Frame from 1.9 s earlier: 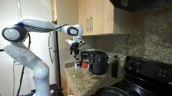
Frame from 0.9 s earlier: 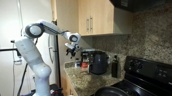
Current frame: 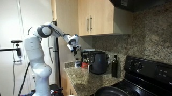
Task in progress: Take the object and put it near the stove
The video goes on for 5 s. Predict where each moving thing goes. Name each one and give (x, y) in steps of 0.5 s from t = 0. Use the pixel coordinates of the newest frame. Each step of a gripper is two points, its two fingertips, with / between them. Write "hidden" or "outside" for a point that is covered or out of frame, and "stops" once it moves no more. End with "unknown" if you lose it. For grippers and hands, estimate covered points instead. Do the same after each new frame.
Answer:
gripper: (75, 56)/(72, 53) (79, 50)/(76, 47) (80, 49)/(77, 47) (82, 50)/(80, 47) (83, 50)/(80, 47) (83, 50)/(81, 47) (83, 51)/(81, 48) (83, 50)/(81, 48) (81, 49)/(80, 46) (84, 52)/(83, 50) (86, 52)/(85, 51)

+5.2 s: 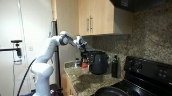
black and red whey protein bag: (88, 59) (87, 59) (87, 60) (86, 61) (83, 63) (82, 65) (82, 67) (83, 70) (85, 72) (90, 72) (96, 71)
gripper: (86, 52)/(86, 51) (87, 52)/(87, 52) (87, 52)/(87, 52) (87, 53)/(87, 53) (84, 54)/(84, 54) (83, 55)/(83, 55) (81, 57)/(81, 57) (84, 58)/(84, 58) (85, 60)/(85, 59) (91, 61)/(91, 61) (97, 60)/(97, 60)

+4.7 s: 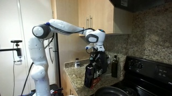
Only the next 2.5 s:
black and red whey protein bag: (94, 72) (98, 70) (106, 71) (113, 72) stops
gripper: (94, 61)/(94, 61) (98, 60)/(98, 60) (103, 60)/(103, 60) (110, 61)/(110, 61) (111, 61)/(111, 61) (112, 62)/(112, 62)

